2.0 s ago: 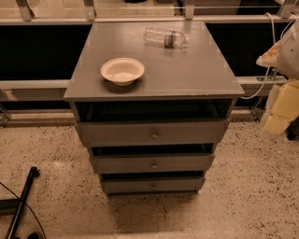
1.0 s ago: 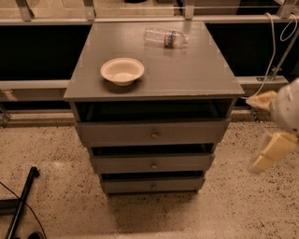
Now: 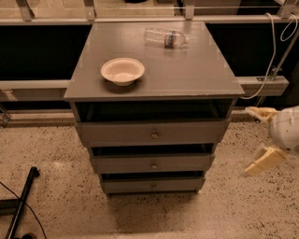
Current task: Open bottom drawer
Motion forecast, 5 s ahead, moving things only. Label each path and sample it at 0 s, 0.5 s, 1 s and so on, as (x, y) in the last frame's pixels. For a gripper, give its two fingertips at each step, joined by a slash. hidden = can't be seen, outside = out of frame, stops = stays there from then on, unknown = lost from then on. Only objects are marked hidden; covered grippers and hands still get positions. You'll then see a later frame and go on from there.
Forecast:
robot gripper: (245, 110)/(242, 175) (242, 124)/(231, 183) (226, 138)/(219, 195) (205, 150)/(208, 210) (197, 155)/(204, 215) (197, 160)/(205, 217) (200, 174)/(209, 224) (201, 177)/(210, 226) (204, 181)/(213, 229) stops

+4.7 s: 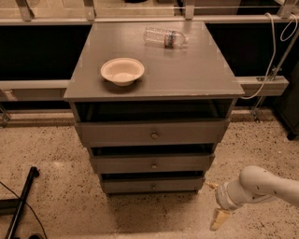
robot gripper: (205, 183)/(213, 229) (204, 183)/(209, 228) (202, 183)/(206, 227) (198, 183)/(201, 225) (194, 183)/(198, 224) (192, 183)/(197, 224) (186, 181)/(192, 220) (179, 178)/(186, 216) (178, 178)/(185, 216) (176, 174)/(183, 210) (175, 172)/(180, 202)

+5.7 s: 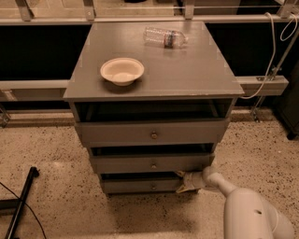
gray drawer with round knob: (153, 184) (153, 184) (153, 184) (153, 187) (153, 191) (153, 192) (153, 192) (153, 193) (153, 195) (153, 199) (154, 200)
robot gripper: (174, 171)/(176, 192) (174, 172)/(176, 190) (177, 174)/(178, 192) (178, 179)/(179, 197) (178, 186)/(180, 203) (180, 178)/(184, 209) (178, 176)/(184, 211) (179, 184)/(182, 211) (180, 193)/(180, 211) (180, 202)/(181, 217) (181, 201)/(183, 223)

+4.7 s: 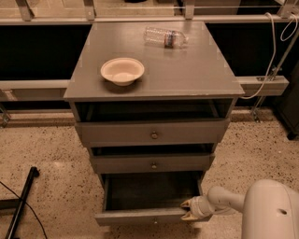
robot gripper: (180, 205)/(181, 218) (181, 199)/(185, 225) (181, 192)/(188, 232) (182, 188)/(190, 229) (178, 188)/(185, 218) (178, 190)/(180, 202) (181, 192)/(182, 196) (181, 197)/(182, 199) (182, 199)/(183, 202) (182, 204)/(183, 207) (182, 210)/(183, 213)

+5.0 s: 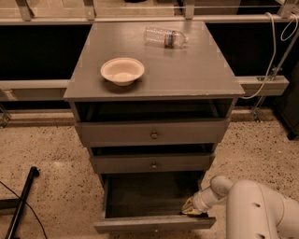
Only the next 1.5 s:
gray drawer with round knob: (154, 204) (155, 207) (155, 211) (155, 211)
robot gripper: (182, 210)/(183, 213) (183, 216)/(184, 219) (185, 222)/(187, 226) (189, 213)/(193, 223)

